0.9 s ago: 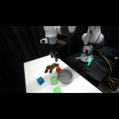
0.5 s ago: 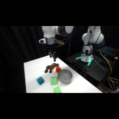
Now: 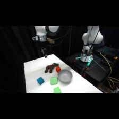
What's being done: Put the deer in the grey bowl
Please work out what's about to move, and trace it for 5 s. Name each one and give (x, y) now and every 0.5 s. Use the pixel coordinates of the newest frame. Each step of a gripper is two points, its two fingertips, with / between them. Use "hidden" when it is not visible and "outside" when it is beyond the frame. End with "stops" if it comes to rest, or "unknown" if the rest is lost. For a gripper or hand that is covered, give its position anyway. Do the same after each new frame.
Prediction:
brown plush deer: (52, 67) (52, 67) (52, 67) (52, 67) (52, 67) (52, 68) (51, 65) (49, 62) (50, 58) (59, 58) (62, 64)
gripper: (44, 54)/(46, 58) (45, 57)/(46, 60) (48, 59)/(48, 62) (52, 61)/(52, 63) (55, 62)/(55, 65) (56, 64)/(56, 66) (56, 65)/(56, 66) (52, 59)/(53, 59) (53, 54)/(53, 54) (61, 54)/(61, 54) (66, 58)/(67, 58)

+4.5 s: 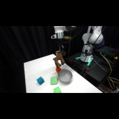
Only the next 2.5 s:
brown plush deer: (59, 58) (62, 65) (65, 71) (64, 75) (63, 74) (63, 74)
gripper: (61, 54)/(62, 54) (66, 58)/(67, 59) (66, 64)/(67, 65) (64, 68)/(65, 69) (60, 65)/(66, 69) (59, 61)/(65, 64)

